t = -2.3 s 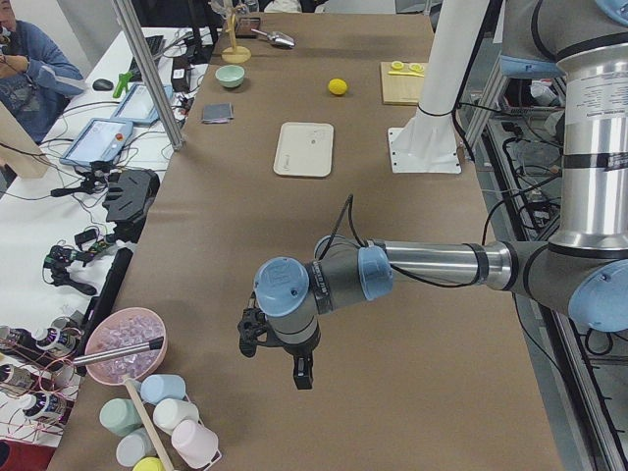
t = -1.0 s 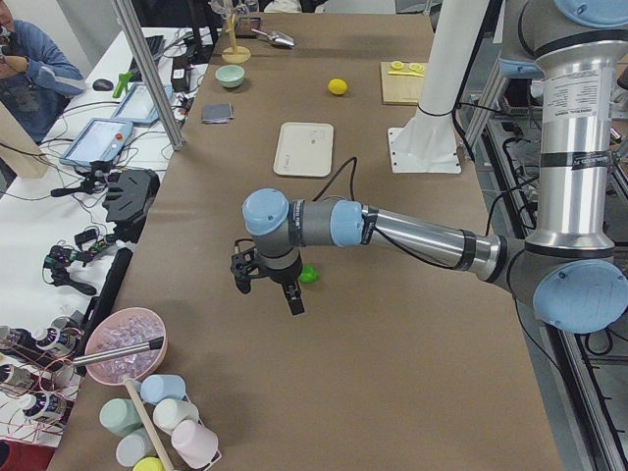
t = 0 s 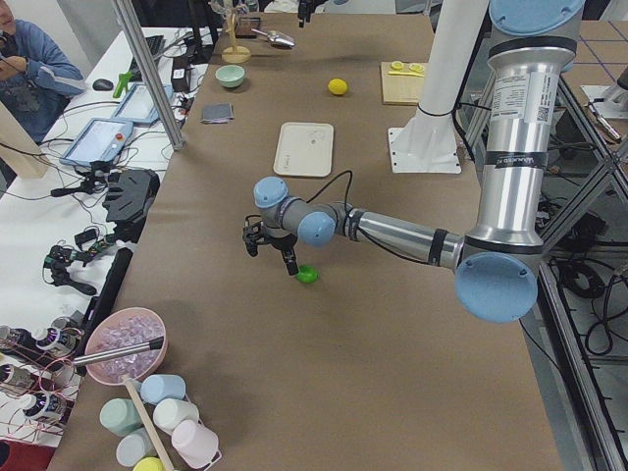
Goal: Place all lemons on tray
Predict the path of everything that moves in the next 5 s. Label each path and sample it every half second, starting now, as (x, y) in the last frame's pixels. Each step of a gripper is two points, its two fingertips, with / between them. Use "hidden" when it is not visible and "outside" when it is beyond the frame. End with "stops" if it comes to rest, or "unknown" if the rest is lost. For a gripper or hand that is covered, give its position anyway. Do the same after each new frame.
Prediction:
green lime: (306, 274) (306, 274) (306, 274) (306, 274) (306, 274) (304, 266) (302, 258) (300, 249) (284, 217) (278, 179) (274, 154)
robot's left gripper: (294, 274)/(287, 251) (299, 280)/(295, 257) (305, 286)/(300, 262) (307, 286)/(301, 262) (308, 286)/(302, 264) (307, 281)/(304, 268) (310, 269)/(306, 255) (302, 259)/(298, 244) (285, 229)/(283, 215) (275, 179)/(273, 168) (277, 160)/(273, 150)
robot's right gripper: (302, 29)/(307, 24) (310, 52)/(318, 47) (320, 68)/(329, 63) (330, 83)/(339, 75) (337, 90)/(345, 81) (339, 92)/(346, 83) (338, 93)/(345, 84) (337, 92)/(342, 86) (328, 89)/(332, 83) (313, 94)/(317, 88) (299, 113)/(302, 106)

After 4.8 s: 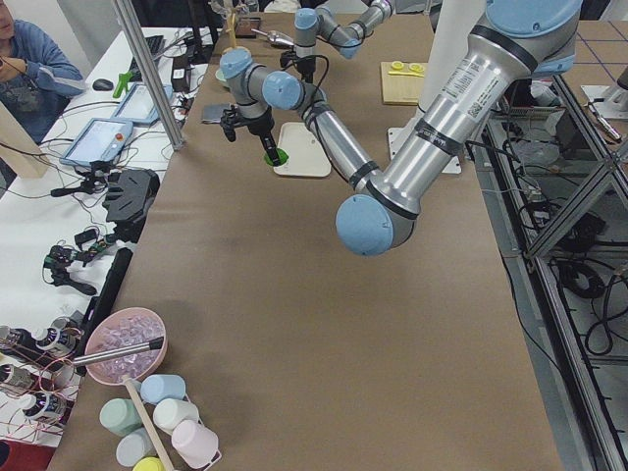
green lime: (276, 157) (271, 151) (272, 147) (278, 145) (285, 148) (291, 155) hidden hidden hidden hidden (291, 159)
robot's left gripper: (277, 166)/(273, 155) (272, 157)/(267, 147) (269, 151)/(264, 143) (275, 149)/(269, 141) (290, 154)/(284, 147) (294, 164)/(289, 156) (289, 160)/(280, 145) (282, 191)/(278, 174) (286, 263)/(288, 240) (297, 331)/(301, 299) (312, 367)/(312, 328)
robot's right gripper: (304, 105)/(307, 98) (299, 122)/(302, 115) (304, 128)/(307, 121) (304, 128)/(307, 119) (291, 100)/(297, 91) (287, 53)/(293, 43) (294, 18)/(297, 6) (301, 7)/outside (309, 12)/(310, 3) stops

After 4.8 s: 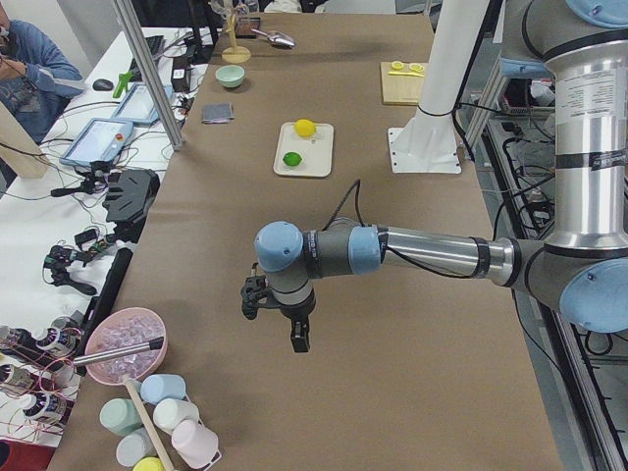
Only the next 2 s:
robot's left gripper: (306, 348)/(307, 312) (317, 373)/(316, 332) (319, 365)/(314, 326) (312, 363)/(309, 324) (312, 363)/(309, 323)

